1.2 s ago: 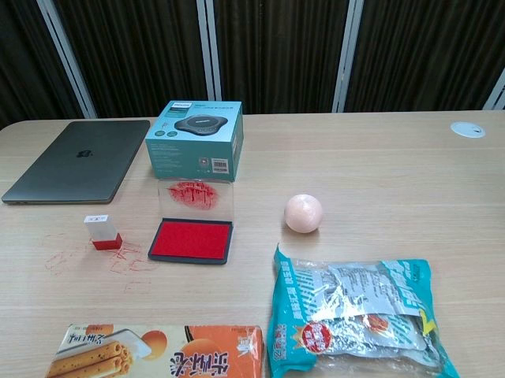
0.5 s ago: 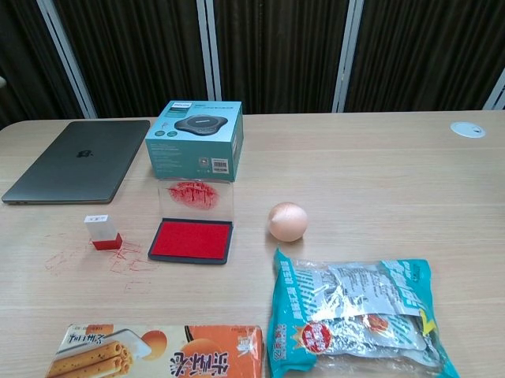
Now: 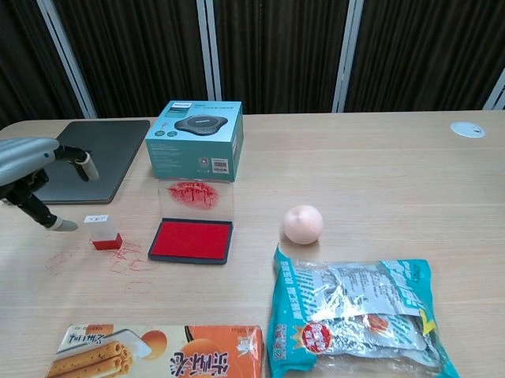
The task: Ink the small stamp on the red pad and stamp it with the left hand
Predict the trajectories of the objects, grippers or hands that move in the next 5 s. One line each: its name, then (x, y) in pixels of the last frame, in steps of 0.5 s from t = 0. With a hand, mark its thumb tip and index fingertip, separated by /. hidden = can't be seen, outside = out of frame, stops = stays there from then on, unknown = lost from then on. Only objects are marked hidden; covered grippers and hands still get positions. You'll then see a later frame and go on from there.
small white and red stamp: (103, 232) (103, 232) (103, 232) (103, 232) (105, 229) (138, 220) (177, 221) (187, 225) (190, 228) (190, 229) (178, 217)
pale pink ball: (303, 224) (324, 220) (324, 219) (304, 220) (295, 218) (308, 217) (322, 215) (322, 213) (316, 216) (307, 224) (303, 228)
left robot hand: (76, 227)/(96, 178) (91, 230)/(108, 196) (99, 228)/(114, 203) (101, 227)/(114, 210) (103, 224)/(111, 212) (138, 215)/(146, 204) (177, 216)/(184, 206) (188, 220)/(195, 211) (192, 224)/(199, 214) (193, 226)/(200, 216) (181, 215)/(187, 204)

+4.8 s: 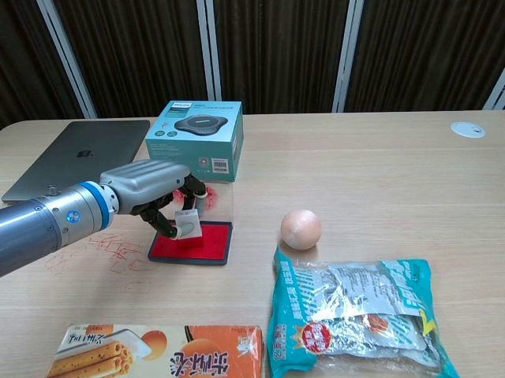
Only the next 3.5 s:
small white and red stamp: (189, 228) (161, 201) (102, 213) (106, 225) (104, 228) stops
pale pink ball: (301, 229) (305, 227) (320, 219) (324, 213) (316, 220) (301, 224) (301, 224) (316, 220)
left robot hand: (193, 226)/(199, 215) (163, 198)/(170, 187) (104, 210)/(111, 201) (108, 222)/(114, 212) (107, 224)/(113, 215) (105, 225)/(111, 216) (97, 247)/(118, 211) (88, 232)/(109, 194)

